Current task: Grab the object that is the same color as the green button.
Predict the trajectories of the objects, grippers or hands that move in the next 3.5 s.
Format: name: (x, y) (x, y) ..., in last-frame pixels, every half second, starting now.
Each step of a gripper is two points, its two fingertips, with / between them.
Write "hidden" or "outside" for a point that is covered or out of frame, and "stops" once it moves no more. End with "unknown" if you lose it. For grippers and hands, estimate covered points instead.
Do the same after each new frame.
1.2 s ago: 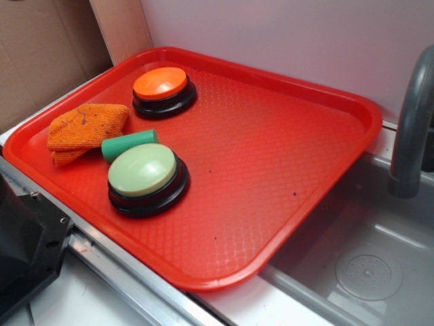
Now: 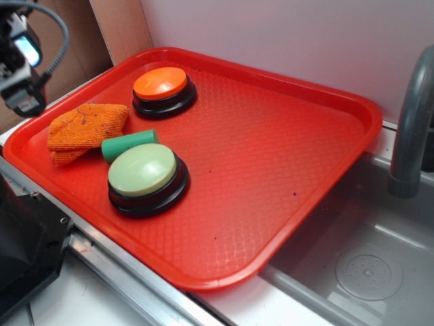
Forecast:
green cylinder: (130, 145) (130, 145) (134, 145) (142, 144) (148, 146) (154, 148) (145, 116) (134, 85)
green button with black base: (149, 180) (149, 180) (153, 181) (165, 184) (178, 191) (191, 198) stops
orange cloth: (85, 131) (86, 132) (89, 132) (95, 133) (93, 134) (91, 136) (88, 135) (85, 134)
robot's right gripper: (32, 60)/(42, 96) (72, 99)/(73, 136) (112, 123)/(112, 156) (138, 137)/(138, 171) (159, 147)/(161, 182) (164, 156)/(169, 182) (149, 144)/(161, 163) (132, 86)/(155, 102)

